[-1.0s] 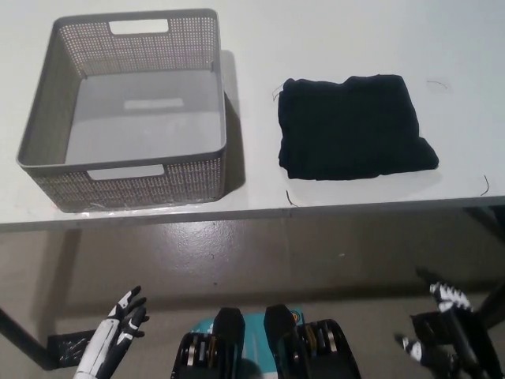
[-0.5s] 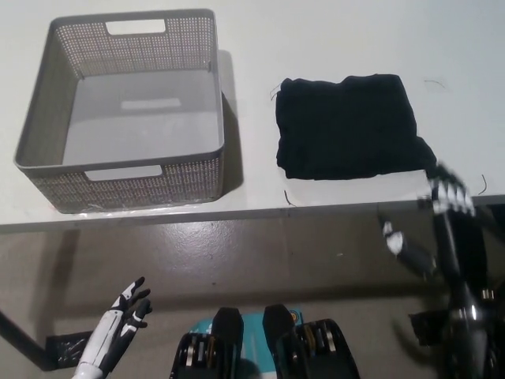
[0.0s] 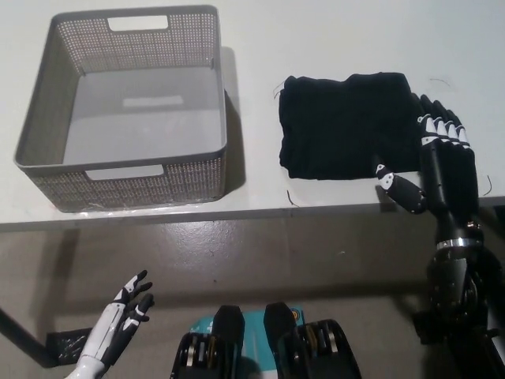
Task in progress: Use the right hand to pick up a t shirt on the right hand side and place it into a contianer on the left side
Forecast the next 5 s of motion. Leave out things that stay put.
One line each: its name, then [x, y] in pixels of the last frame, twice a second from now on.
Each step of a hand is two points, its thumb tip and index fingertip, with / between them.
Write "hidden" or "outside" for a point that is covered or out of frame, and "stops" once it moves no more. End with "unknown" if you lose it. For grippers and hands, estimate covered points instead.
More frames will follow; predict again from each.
black t-shirt: [351, 128] [351, 128] [351, 128] [351, 128] [351, 128] [350, 130] [341, 121] [322, 6] hidden [129, 59] [146, 105]
left robot hand: [151, 295]/[146, 271] [152, 291]/[147, 268] [154, 291]/[149, 266] [158, 288]/[153, 263] [160, 285]/[155, 259] [160, 281]/[155, 254] [160, 281]/[155, 254] [160, 283]/[155, 257] [169, 293]/[163, 266] [181, 302]/[175, 273] [189, 304]/[181, 274]
right robot hand: [375, 156]/[413, 94] [361, 183]/[397, 115] [352, 188]/[380, 128] [338, 184]/[360, 130] [337, 174]/[356, 119] [347, 163]/[361, 125] [353, 136]/[376, 95] [327, 0]/[359, 0] outside [151, 35]/[151, 6] [163, 87]/[162, 30]

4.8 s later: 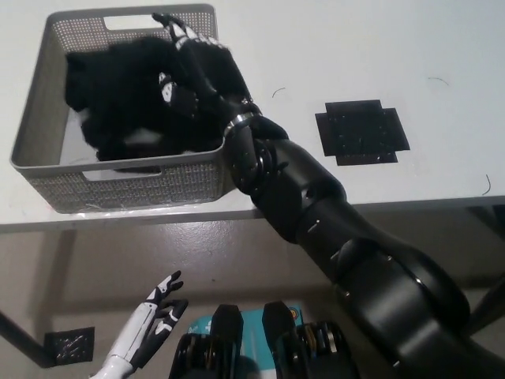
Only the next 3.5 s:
black t-shirt: [144, 99] [148, 114] [148, 114] [148, 114] [144, 116] [143, 118] [147, 116] [147, 116]
left robot hand: [187, 302]/[180, 272] [191, 308]/[183, 278] [189, 310]/[182, 281] [188, 312]/[181, 284] [183, 310]/[176, 284] [175, 307]/[169, 282] [172, 307]/[165, 282] [171, 306]/[165, 280]
right robot hand: [162, 74]/[153, 15] [165, 107]/[175, 52] [196, 114]/[200, 43] [284, 148]/[298, 69] [379, 238]/[407, 158] [440, 358]/[473, 288] [423, 375]/[450, 318] [412, 377]/[437, 322]

